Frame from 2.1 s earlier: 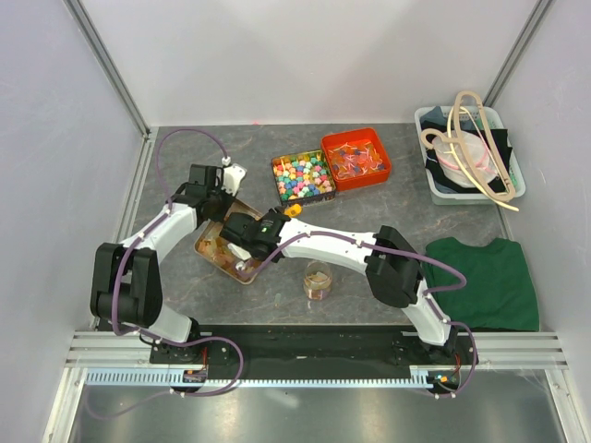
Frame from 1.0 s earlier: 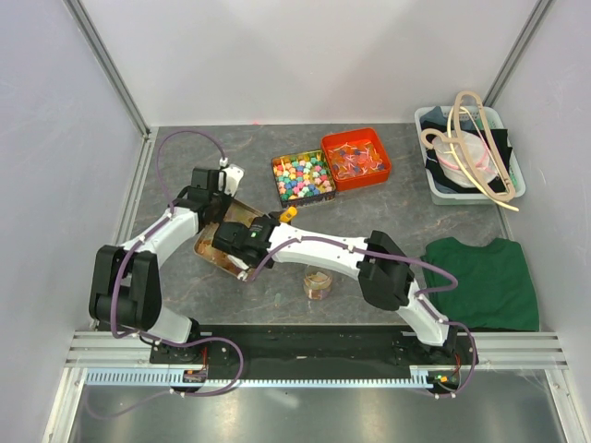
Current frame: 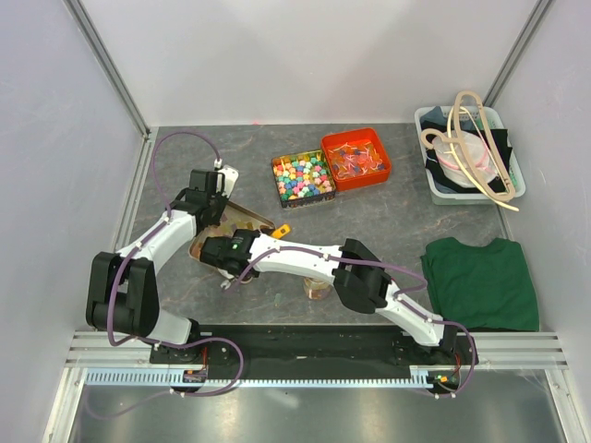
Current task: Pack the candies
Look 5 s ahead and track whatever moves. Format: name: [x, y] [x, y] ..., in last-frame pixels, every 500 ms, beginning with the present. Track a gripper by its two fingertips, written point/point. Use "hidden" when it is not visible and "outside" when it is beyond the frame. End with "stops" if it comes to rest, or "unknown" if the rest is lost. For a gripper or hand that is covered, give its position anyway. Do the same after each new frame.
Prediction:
yellow plastic scoop: [251, 240] [247, 243] [241, 245] [234, 249] [231, 251] [233, 249] [238, 246] [270, 240] [310, 235] [338, 250] [352, 252]
robot's right gripper: [278, 239]/[273, 232] [271, 247]/[268, 239] [266, 250]/[264, 243] [260, 252]/[258, 244] [256, 257]/[256, 250] [257, 256]/[258, 248] [264, 250]/[265, 242] [290, 255]/[288, 247] [334, 240]/[334, 231] [363, 253]/[362, 245] [382, 256]/[380, 247]

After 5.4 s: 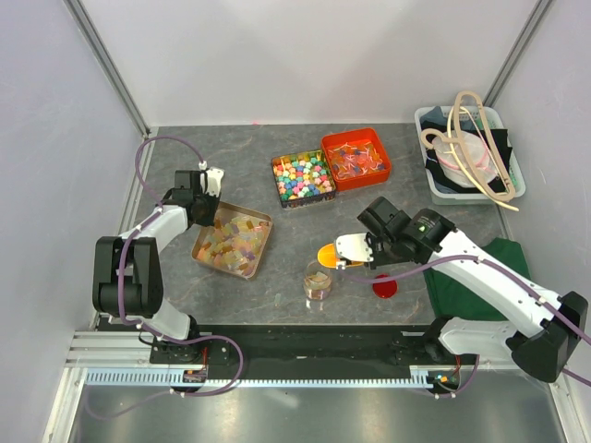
gold tin of gummy candies: [232, 240] [231, 240] [231, 240] [231, 240] [231, 240] [233, 241] [238, 243] [243, 245] stops
yellow plastic scoop: [362, 253] [361, 252] [360, 251] [360, 248] [362, 244] [355, 241] [336, 232] [317, 223] [309, 222] [299, 214] [298, 210]
robot's left gripper: [212, 218]/[212, 218] [212, 218]/[212, 218] [211, 218]/[211, 218] [211, 218]/[211, 218] [211, 218]/[211, 218] [212, 218]/[212, 218] [216, 220]/[216, 220] [227, 222]/[227, 222] [229, 219]/[229, 219] [227, 209]/[241, 215] [230, 176]/[248, 186]
robot's right gripper: [393, 253]/[391, 244] [390, 248]/[387, 240] [389, 245]/[386, 237] [391, 239]/[386, 231] [389, 236]/[384, 228] [387, 231]/[382, 223] [370, 216]/[366, 208] [347, 214]/[345, 205] [339, 220]/[338, 211] [323, 219]/[323, 211] [323, 214]/[325, 206]

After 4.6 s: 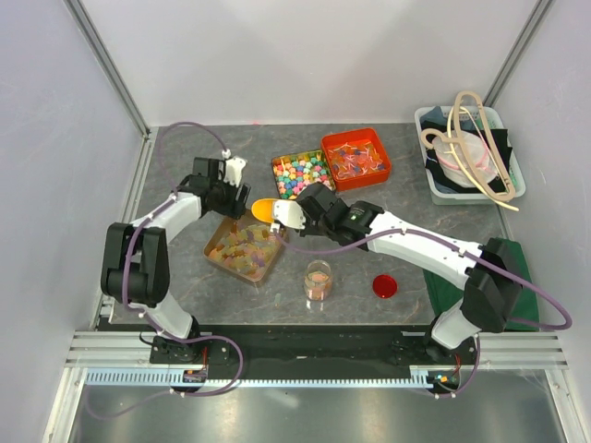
robot's left gripper: [225, 203]/[244, 211] [237, 180]/[252, 190] [246, 188]/[254, 194] [247, 187]/[251, 192] [257, 191]/[260, 195] [261, 193]/[261, 194] [262, 193]/[262, 193] [261, 195]/[261, 195] [262, 198]/[262, 198] stops
robot's right gripper: [322, 219]/[323, 210] [322, 214]/[324, 207] [321, 214]/[323, 207] [324, 215]/[326, 207] [316, 212]/[318, 204] [308, 214]/[310, 206] [308, 215]/[310, 207] [303, 218]/[306, 209] [282, 215]/[286, 195] [294, 220]/[298, 199] [293, 219]/[298, 199]

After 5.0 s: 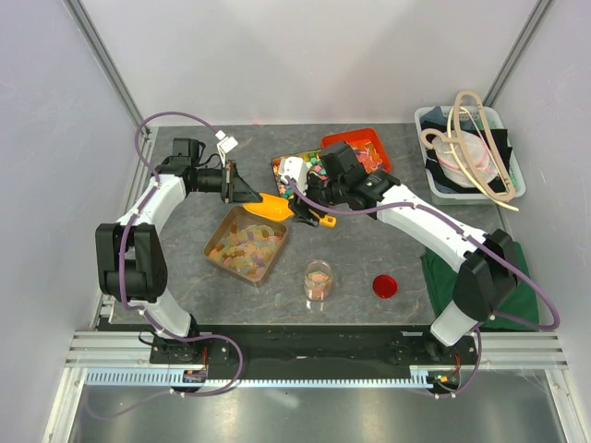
gold tin of gummy candies: [246, 245] [246, 245] [246, 245] [246, 245] [246, 245] [246, 245] [246, 245] [245, 245] [245, 244] [246, 234] [245, 209]
yellow plastic scoop: [289, 212] [288, 213] [287, 213] [286, 212] [296, 200] [304, 190] [305, 186] [306, 187] [305, 191] [299, 197] [294, 205]
robot's left gripper: [262, 199]/[262, 199] [262, 200]/[262, 200] [262, 200]/[262, 200] [260, 199]/[261, 200] [223, 183]/[238, 189] [214, 212]/[233, 220] [205, 224]/[220, 232] [209, 235]/[218, 241] [218, 239]/[218, 239] [218, 223]/[218, 223] [213, 196]/[213, 196]
robot's right gripper: [293, 219]/[298, 199] [290, 221]/[294, 201] [288, 218]/[291, 209] [289, 217]/[290, 211] [299, 204]/[302, 198] [310, 192]/[313, 185] [311, 190]/[314, 183] [312, 192]/[315, 185] [311, 197]/[313, 190] [304, 200]/[304, 192] [298, 211]/[296, 204]

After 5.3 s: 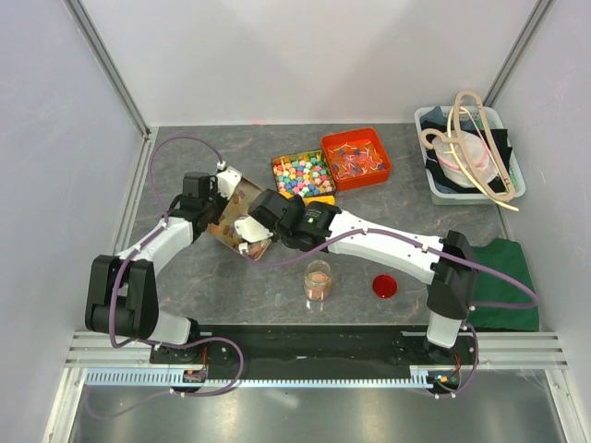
gold tin of gummy candies: [246, 217] [246, 215] [250, 222] [253, 231] [253, 235] [253, 236] [251, 240] [249, 245] [247, 248] stops
yellow plastic scoop: [292, 201] [286, 200] [282, 210] [279, 223] [276, 234] [275, 236] [285, 231] [283, 234] [280, 238] [278, 242] [281, 244]
robot's left gripper: [217, 207]/[217, 207] [213, 198]/[213, 198] [225, 219]/[225, 219] [226, 221]/[226, 221] [228, 224]/[228, 224] [228, 225]/[228, 225] [228, 226]/[228, 226] [227, 231]/[227, 231] [223, 233]/[223, 233] stops
robot's right gripper: [295, 205]/[293, 199] [291, 205]/[287, 198] [291, 205]/[287, 200] [289, 217]/[283, 214] [286, 231]/[279, 228] [286, 235]/[280, 232] [295, 231]/[289, 227] [294, 235]/[288, 231] [289, 242]/[285, 238] stops

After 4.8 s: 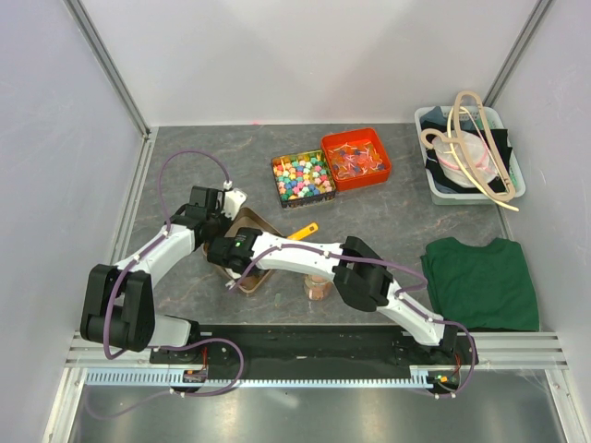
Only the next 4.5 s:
gold tin of gummy candies: [245, 250] [248, 252] [251, 251] [253, 250] [257, 241] [260, 237] [258, 237] [255, 237] [252, 237] [249, 235]
yellow plastic scoop: [279, 244] [284, 244] [280, 250] [279, 251] hidden [273, 241] [302, 239] [330, 237] [349, 240] [358, 247]
robot's left gripper: [221, 234]/[221, 234] [226, 238]/[226, 238] [233, 235]/[233, 235] [234, 234]/[234, 234] [237, 225]/[237, 225] [238, 222]/[238, 222] [237, 221]/[237, 221] [234, 225]/[234, 225] [225, 223]/[225, 223] [224, 225]/[224, 225]
robot's right gripper: [287, 247]/[284, 242] [292, 247]/[287, 243] [283, 259]/[278, 255] [284, 260]/[280, 255] [279, 250]/[277, 243] [276, 239]/[274, 232] [296, 223]/[295, 216] [332, 224]/[331, 216] [373, 238]/[371, 231] [371, 244]/[368, 237]

